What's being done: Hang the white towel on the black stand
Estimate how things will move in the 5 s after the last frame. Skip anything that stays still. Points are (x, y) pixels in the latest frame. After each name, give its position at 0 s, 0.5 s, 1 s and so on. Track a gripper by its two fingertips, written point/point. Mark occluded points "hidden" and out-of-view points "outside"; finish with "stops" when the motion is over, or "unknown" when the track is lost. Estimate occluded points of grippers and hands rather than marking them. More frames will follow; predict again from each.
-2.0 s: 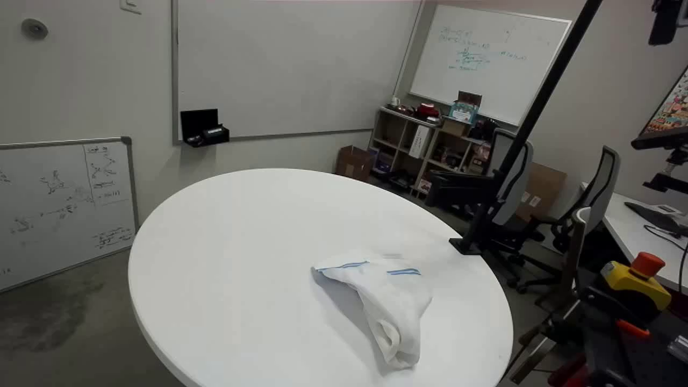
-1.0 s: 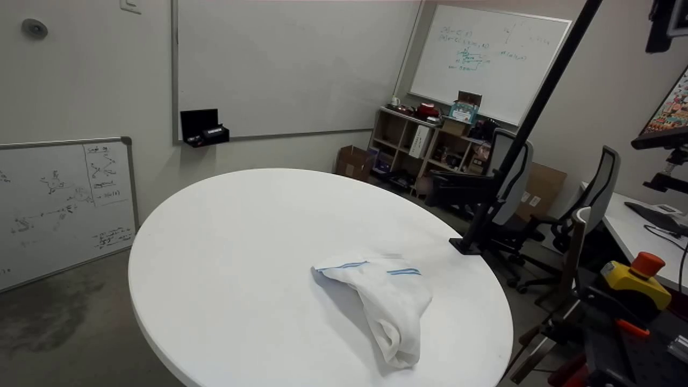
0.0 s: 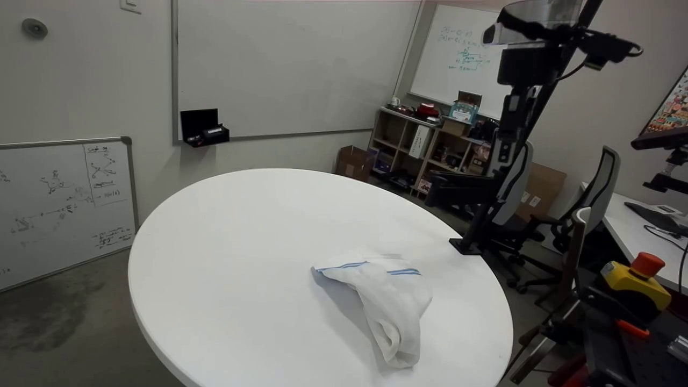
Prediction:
gripper: (511, 150)/(502, 164) (472, 179)/(460, 202) (443, 195)/(427, 220) (417, 207)/(398, 228) (390, 212)/(368, 230) (378, 233)/(356, 252) (383, 244)/(364, 263) (387, 251)/(371, 271) (381, 253)/(366, 274) (383, 255)/(367, 276) (389, 257)/(373, 279)

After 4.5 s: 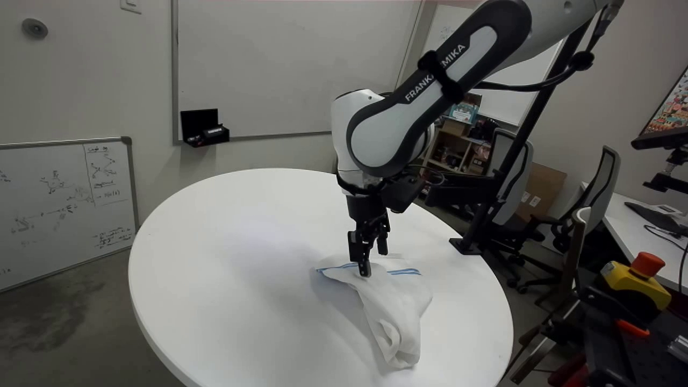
white towel with blue stripes: (385, 299) (385, 299) (385, 299) (385, 299) (385, 299) (385, 299) (383, 294) (367, 268) (383, 244) (419, 212) (463, 183)
gripper: (383, 255)/(367, 277) (388, 257)/(372, 279) (393, 259)/(379, 283) (391, 257)/(379, 279) (389, 267)/(384, 275) (387, 270)/(387, 271) (384, 256)/(384, 256) (382, 215)/(382, 216) (418, 173)/(418, 173) (477, 119)/(477, 119) (536, 62)/(535, 62)

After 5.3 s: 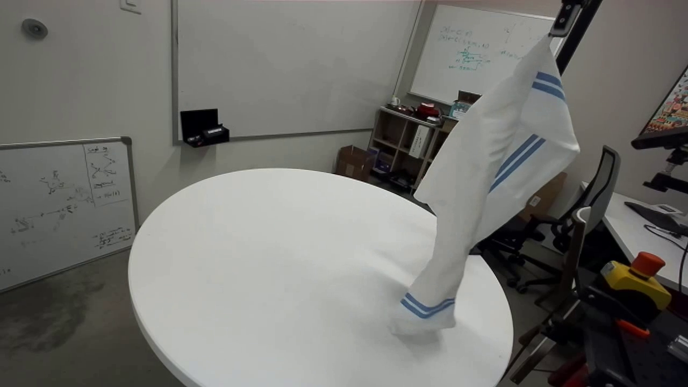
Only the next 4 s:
white towel with blue stripes: (490, 175) (496, 167) (478, 186) (457, 208) (436, 229) stops
gripper: (558, 37)/(558, 37) (580, 13)/(580, 13) (560, 16)/(560, 16) (523, 35)/(522, 35) (486, 43)/(486, 43) (491, 46)/(483, 42) (514, 35)/(491, 22) (522, 30)/(496, 13) (539, 67)/(515, 55)

